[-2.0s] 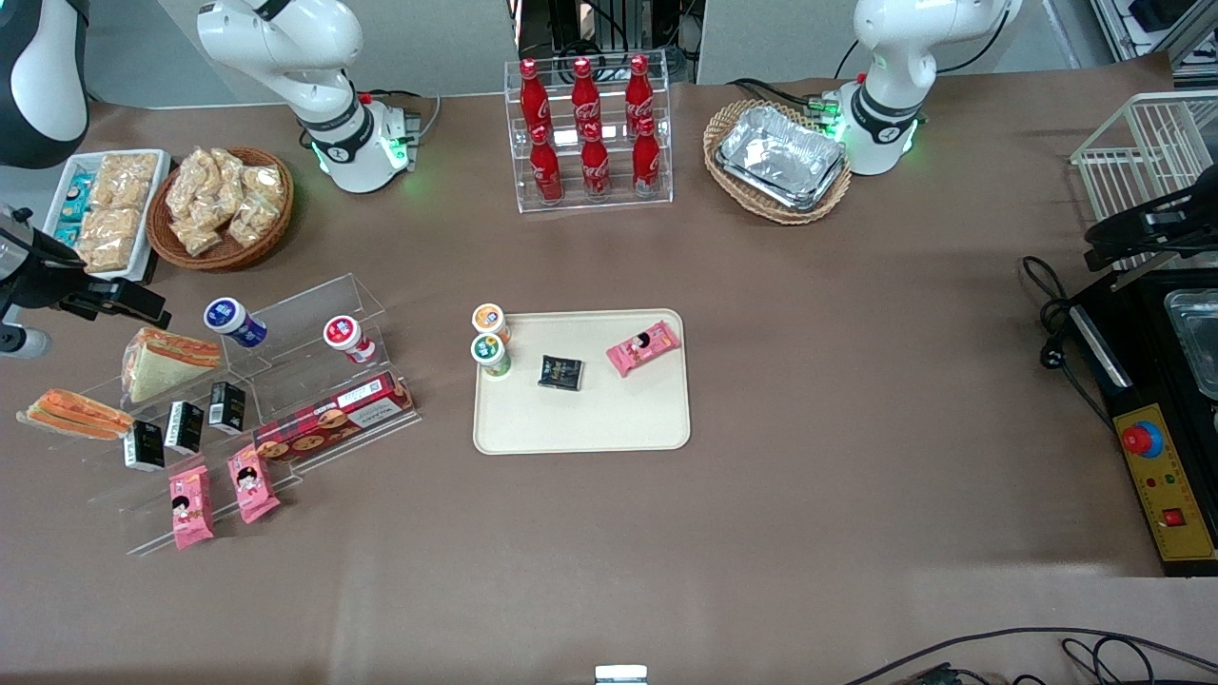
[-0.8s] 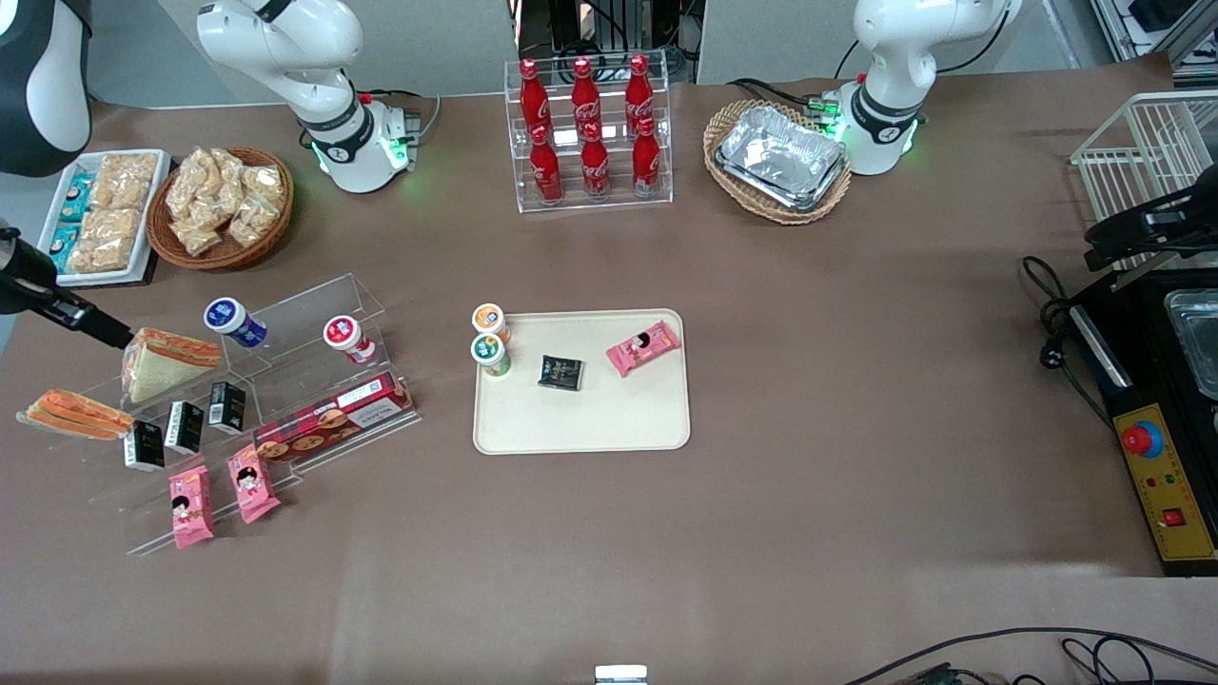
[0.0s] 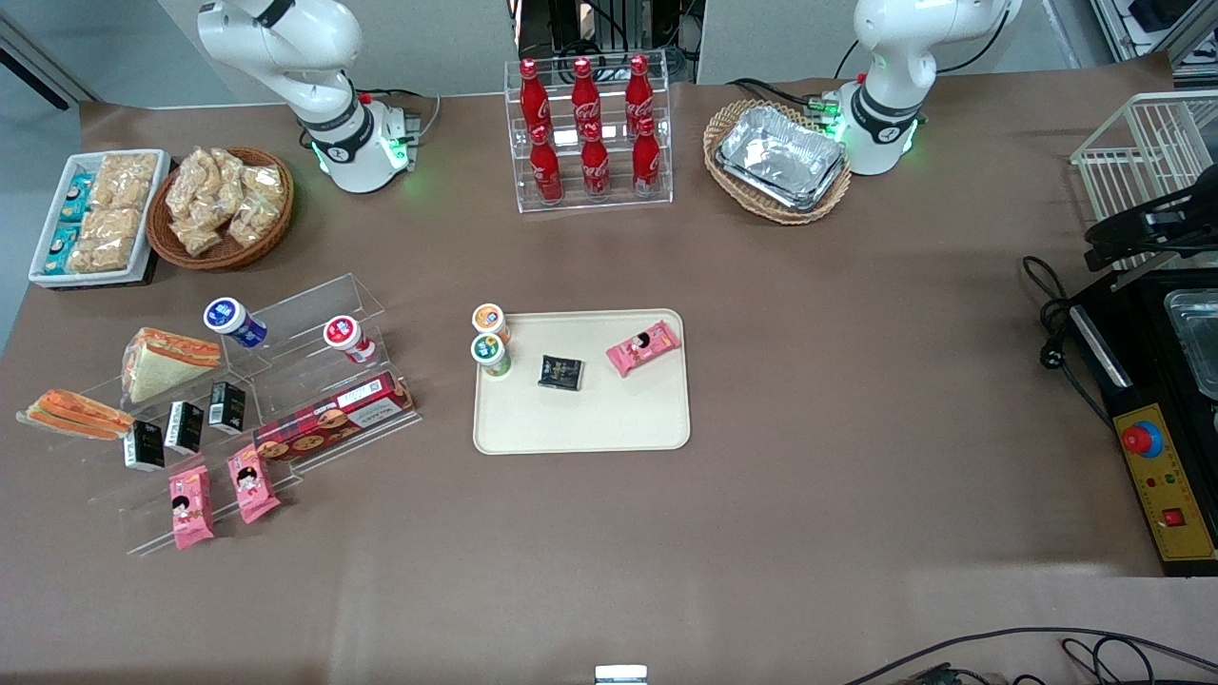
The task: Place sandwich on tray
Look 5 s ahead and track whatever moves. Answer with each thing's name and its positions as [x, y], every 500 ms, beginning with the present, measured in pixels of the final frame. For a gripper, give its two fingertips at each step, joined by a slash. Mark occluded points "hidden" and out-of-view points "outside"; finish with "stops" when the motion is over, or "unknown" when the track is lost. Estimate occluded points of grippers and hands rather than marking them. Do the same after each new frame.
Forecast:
wrapped sandwich with orange filling: [78, 413] [78, 413] [78, 413] [78, 413] [78, 413] [78, 413] [64, 414] [49, 414] [37, 368] [133, 373] [276, 384]
gripper: outside [3, 325]/outside [29, 367]/outside [48, 380]/[1, 432] [62, 382]/[18, 434] [79, 392]/[46, 435] [79, 408]/[63, 429] [39, 406]/[30, 419] [17, 358]/[9, 371] [123, 368]/[118, 382] [262, 379]/[258, 393]

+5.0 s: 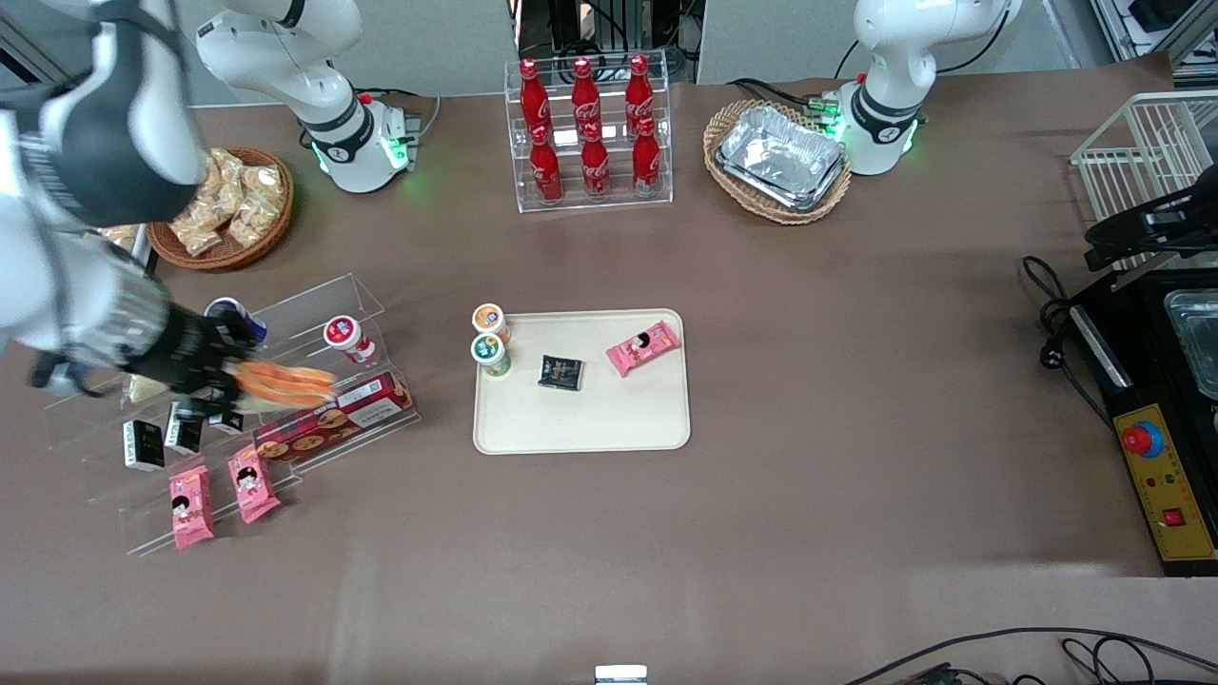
wrapped sandwich with orange filling: [280, 384] [448, 408] [554, 420] [576, 411] [580, 416] [576, 422] stops
gripper: [266, 380]/[261, 394] [440, 405]/[436, 418] [556, 416]/[554, 427] [584, 405]/[583, 415] [587, 412]/[586, 422] [581, 417]/[581, 428] [577, 412]/[578, 442] [566, 394]/[567, 443] [470, 392]/[474, 450] [280, 395]/[300, 452] [130, 375]/[169, 415]

